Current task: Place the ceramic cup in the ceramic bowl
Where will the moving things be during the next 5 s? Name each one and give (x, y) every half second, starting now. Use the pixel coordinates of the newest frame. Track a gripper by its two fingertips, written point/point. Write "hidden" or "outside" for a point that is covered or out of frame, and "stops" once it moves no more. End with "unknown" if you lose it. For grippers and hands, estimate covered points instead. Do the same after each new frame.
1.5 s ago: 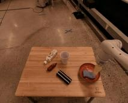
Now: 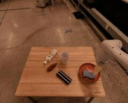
robot's right gripper: (95, 63)/(94, 74) (95, 63)/(94, 74) (90, 58)/(90, 69) (82, 53)/(84, 65) (74, 51)/(78, 63) (72, 51)/(77, 63) (71, 52)/(76, 63) (71, 51)/(76, 63) (67, 52)/(72, 63) (63, 53)/(68, 64) (63, 53)/(68, 64)

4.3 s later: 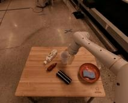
translucent white cup: (65, 57) (65, 57) (66, 57) (67, 57) (67, 57) (71, 57) (78, 60) (89, 64) (91, 64) (90, 63) (89, 65)
robot's right gripper: (64, 52)/(69, 64) (63, 53)/(68, 64) (63, 54)/(68, 65) (65, 58)/(67, 63) (67, 58)/(68, 59) (71, 59)/(71, 59) (80, 63)/(80, 64) (90, 68)/(90, 69) (92, 67)/(92, 68) (89, 62)/(88, 71) (90, 59)/(89, 73)

